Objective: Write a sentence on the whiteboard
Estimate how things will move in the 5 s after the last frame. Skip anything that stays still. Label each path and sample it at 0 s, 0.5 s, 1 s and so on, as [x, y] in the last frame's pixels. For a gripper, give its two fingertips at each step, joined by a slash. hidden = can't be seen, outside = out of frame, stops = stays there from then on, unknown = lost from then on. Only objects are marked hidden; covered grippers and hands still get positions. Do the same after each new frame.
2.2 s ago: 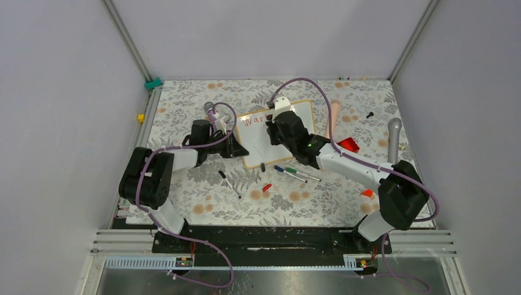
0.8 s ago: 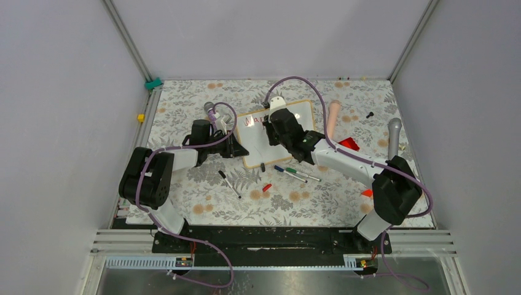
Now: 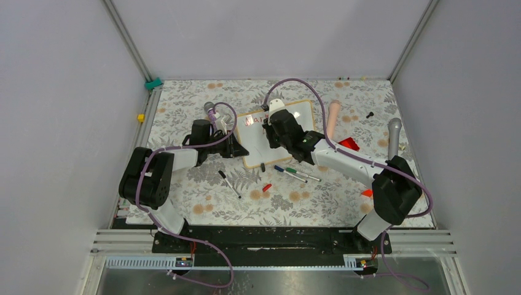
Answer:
robot's right gripper: [268, 136]/[270, 135] [268, 135]/[270, 134] [267, 134]/[269, 133] [268, 132]/[270, 132] [268, 131]/[269, 130] [270, 130]/[271, 129] [270, 130]/[272, 130] [271, 133]/[272, 132] [276, 129]/[278, 128] [280, 130]/[282, 129] [276, 132]/[277, 131]

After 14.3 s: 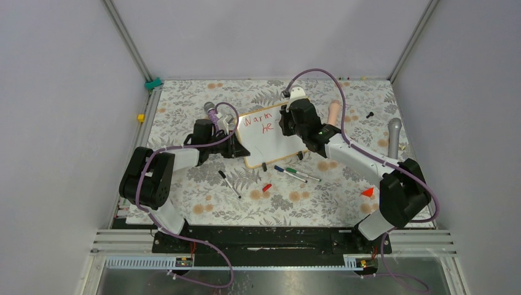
robot's right gripper: [281, 122]/[283, 122] [281, 125]/[282, 125] [282, 127]/[284, 126] [283, 124]/[285, 124] [283, 124]/[284, 123] [283, 122]/[284, 122] [285, 127]/[286, 126] [290, 118]/[292, 118] [324, 109]/[325, 110] [342, 113]/[344, 114] [320, 113]/[321, 113]

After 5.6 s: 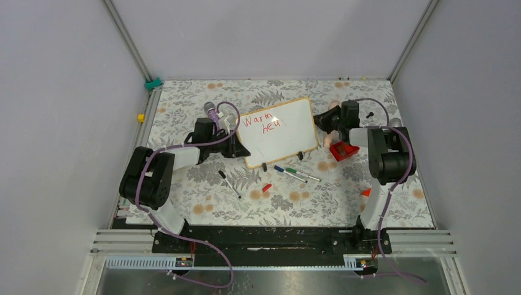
robot's right gripper: [311, 118]/[312, 119] [315, 124]/[315, 125] [316, 134]/[317, 135] [318, 144]/[319, 145] [324, 150]/[325, 151] [331, 121]/[333, 122] [303, 130]/[305, 130] [290, 131]/[292, 131] [290, 128]/[292, 127] stops

